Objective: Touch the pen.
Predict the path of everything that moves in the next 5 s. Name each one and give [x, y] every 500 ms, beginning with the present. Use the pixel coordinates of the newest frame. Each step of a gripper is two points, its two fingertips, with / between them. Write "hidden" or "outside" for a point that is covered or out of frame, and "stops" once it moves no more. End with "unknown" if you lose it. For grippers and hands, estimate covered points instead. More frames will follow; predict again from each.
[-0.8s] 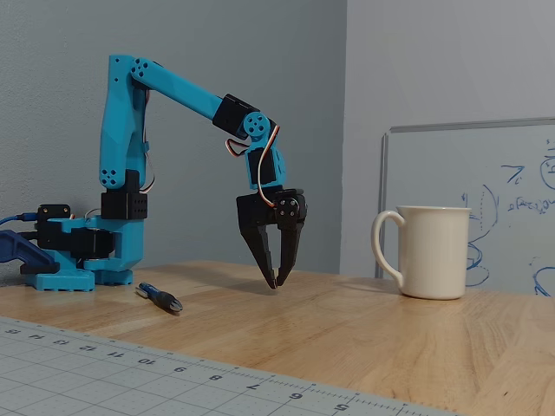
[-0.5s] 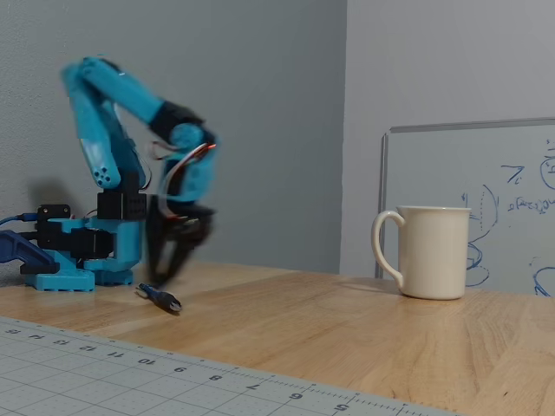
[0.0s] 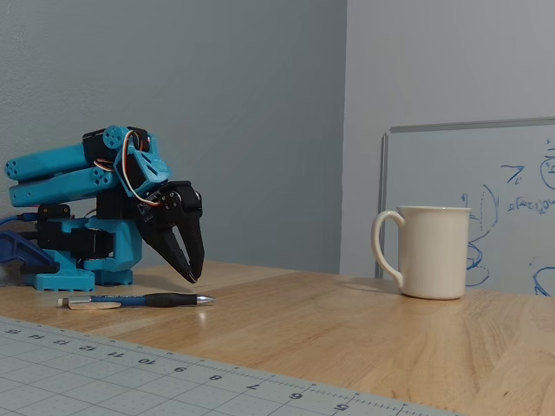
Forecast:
black robot gripper: [193, 283]/[197, 278] [193, 283]/[197, 278] [193, 283]/[197, 278] [193, 283]/[197, 278] [202, 263]/[206, 259] [213, 239]/[218, 234] [213, 227]/[217, 223] [196, 240]/[197, 240] [179, 277]/[181, 277] [172, 283]/[174, 283] [165, 289]/[166, 290]

